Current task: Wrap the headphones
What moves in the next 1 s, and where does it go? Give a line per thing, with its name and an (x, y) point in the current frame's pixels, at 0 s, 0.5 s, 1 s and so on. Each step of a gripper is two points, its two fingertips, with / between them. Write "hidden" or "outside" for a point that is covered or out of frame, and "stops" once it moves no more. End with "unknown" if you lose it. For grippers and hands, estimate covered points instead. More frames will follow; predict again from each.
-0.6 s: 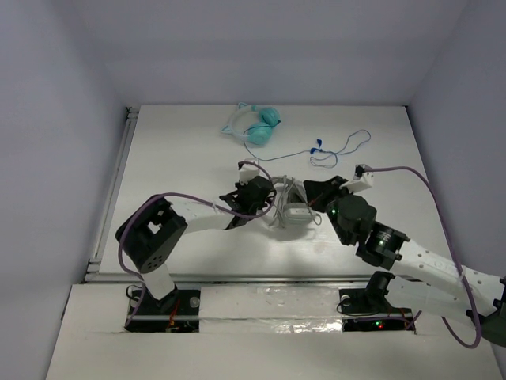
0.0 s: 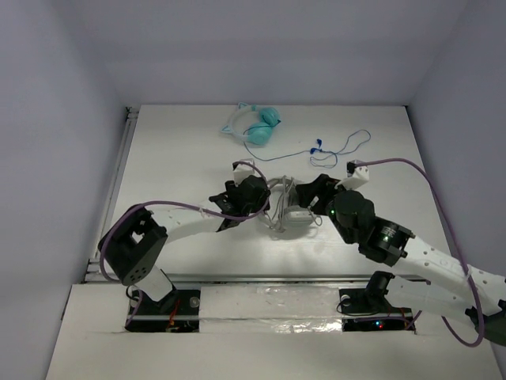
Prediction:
robot's left gripper: (244, 200)/(264, 199) (236, 166)/(259, 165) (195, 156)/(228, 154)
robot's right gripper: (298, 184)/(314, 188) (324, 184)/(324, 184) (361, 182)/(375, 185)

